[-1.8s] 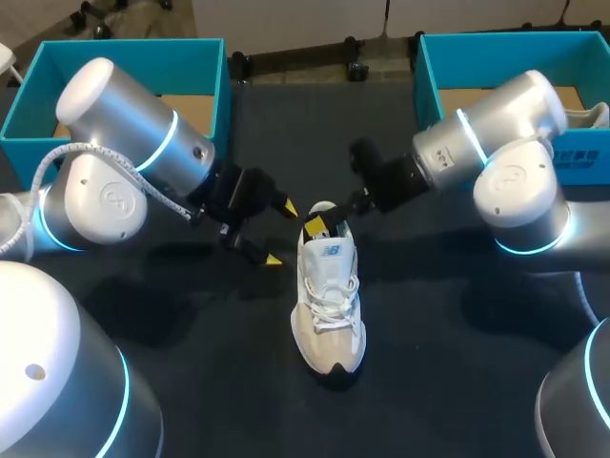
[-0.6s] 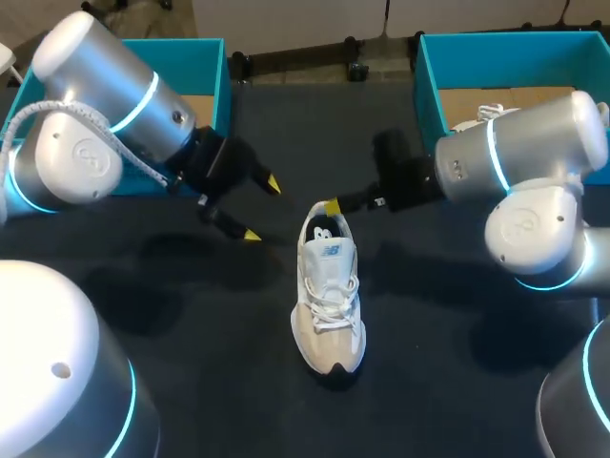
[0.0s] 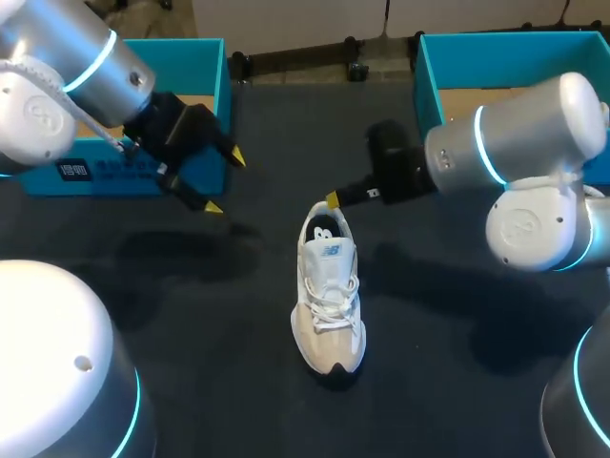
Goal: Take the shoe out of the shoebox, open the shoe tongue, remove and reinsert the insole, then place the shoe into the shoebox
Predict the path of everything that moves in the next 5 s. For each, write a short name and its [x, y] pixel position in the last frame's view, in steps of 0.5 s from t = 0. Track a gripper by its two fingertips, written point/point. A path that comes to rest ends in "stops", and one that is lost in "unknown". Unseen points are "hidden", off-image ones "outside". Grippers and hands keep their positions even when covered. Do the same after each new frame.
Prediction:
robot's left gripper: [238, 168]/[220, 210] [219, 155]/[199, 197] [213, 156]/[193, 198] [203, 156]/[184, 198] stops
robot's right gripper: [328, 204]/[328, 204] [322, 217]/[322, 217] [322, 222]/[322, 222] [330, 230]/[330, 230] [328, 231]/[328, 231] [326, 241]/[326, 241] [331, 259]/[331, 259] [334, 260]/[334, 260] [331, 256]/[331, 256] [326, 237]/[326, 237] [326, 248]/[326, 248]

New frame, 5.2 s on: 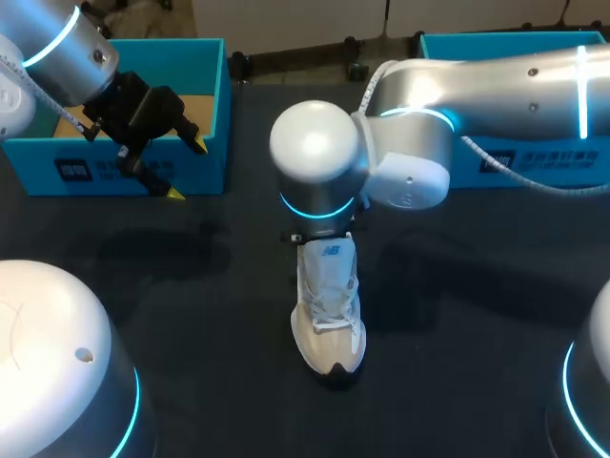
robot's right gripper: [325, 251]/[325, 251] [329, 255]/[329, 255] [334, 248]/[334, 248] [329, 258]/[329, 258] [312, 261]/[342, 259] [303, 265]/[353, 260] [307, 254]/[358, 250] [304, 246]/[357, 241] [301, 260]/[355, 255] [319, 265]/[335, 264] [323, 262]/[339, 261]

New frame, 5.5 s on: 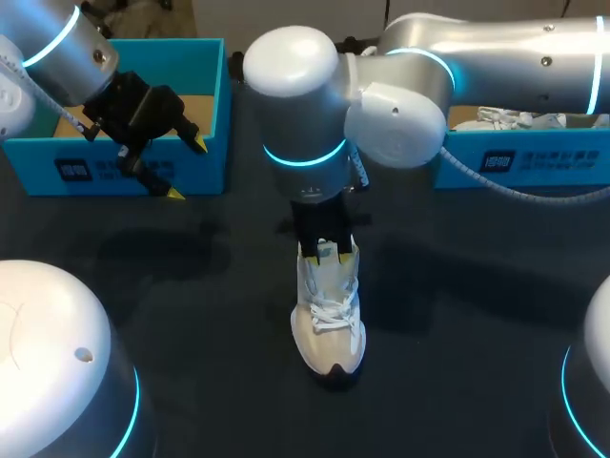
white sneaker: [329, 292] [329, 292] [329, 292] [329, 292] [329, 292] [329, 292] [329, 292] [328, 293] [315, 272] [315, 242] [315, 212]
robot's right gripper: [319, 262]/[339, 260] [300, 240]/[337, 225] [296, 249]/[332, 213] [311, 232]/[325, 187] [319, 226]/[325, 180] [324, 231]/[326, 188] [327, 227]/[327, 205] [330, 223]/[330, 218] [325, 205]/[325, 200] [324, 155]/[325, 149] [331, 125]/[332, 119]

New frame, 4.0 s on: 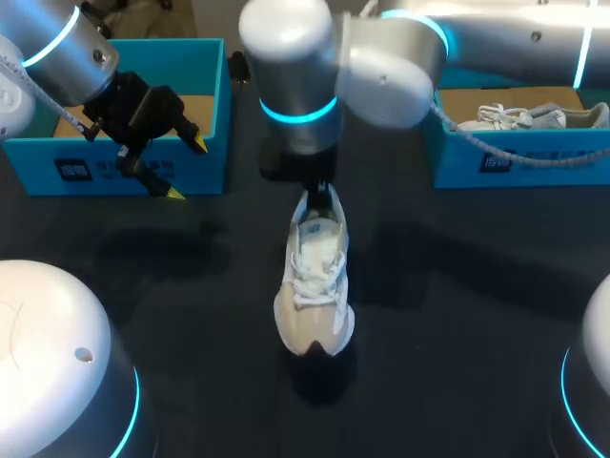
white sneaker: [315, 272] [315, 242] [315, 212] [343, 181] [388, 150] [440, 119] [461, 108] [471, 101] [511, 76] [545, 57] [555, 51]
robot's right gripper: [325, 205]/[325, 200] [324, 155]/[325, 149] [331, 125]/[332, 119] [331, 125]/[332, 119] [372, 89]/[373, 83] [428, 55]/[428, 50] [449, 45]/[448, 39] [453, 41]/[453, 36] [506, 17]/[505, 12] [543, 1]/outside outside

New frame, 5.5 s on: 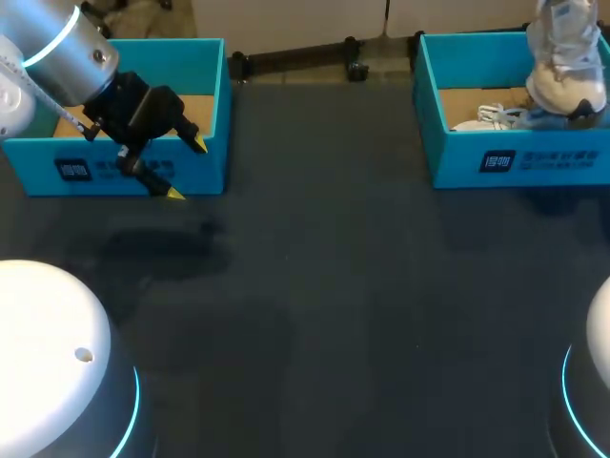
white sneaker: [566, 45] [591, 39] [575, 38] [551, 26] [539, 21] [536, 19] [532, 33] [528, 52] [524, 66] [521, 71] [518, 80]
robot's right gripper: outside outside outside outside outside outside outside [601, 39]/[607, 38] [595, 54]/[601, 52] [593, 57]/[598, 55] [589, 70]/[594, 68]

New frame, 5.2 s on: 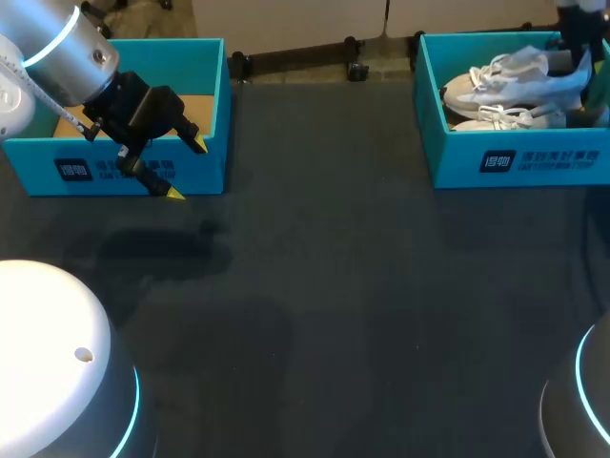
robot's left gripper: [201, 155]/[181, 197] [201, 155]/[181, 197] [201, 155]/[181, 197] [201, 155]/[181, 197] [201, 155]/[181, 197] [201, 155]/[181, 197] [201, 155]/[181, 197] [204, 138]/[206, 175] [186, 139]/[210, 166] [176, 144]/[219, 155] [167, 134]/[215, 133]
robot's right gripper: [589, 73]/[595, 72] [588, 84]/[594, 82] [587, 88]/[594, 86] [585, 86]/[599, 83] [581, 82]/[599, 77] [560, 73]/[605, 63] [545, 75]/[591, 67] [545, 85]/[594, 77] [539, 97]/[589, 90] [535, 108]/[585, 102] [534, 126]/[584, 120]

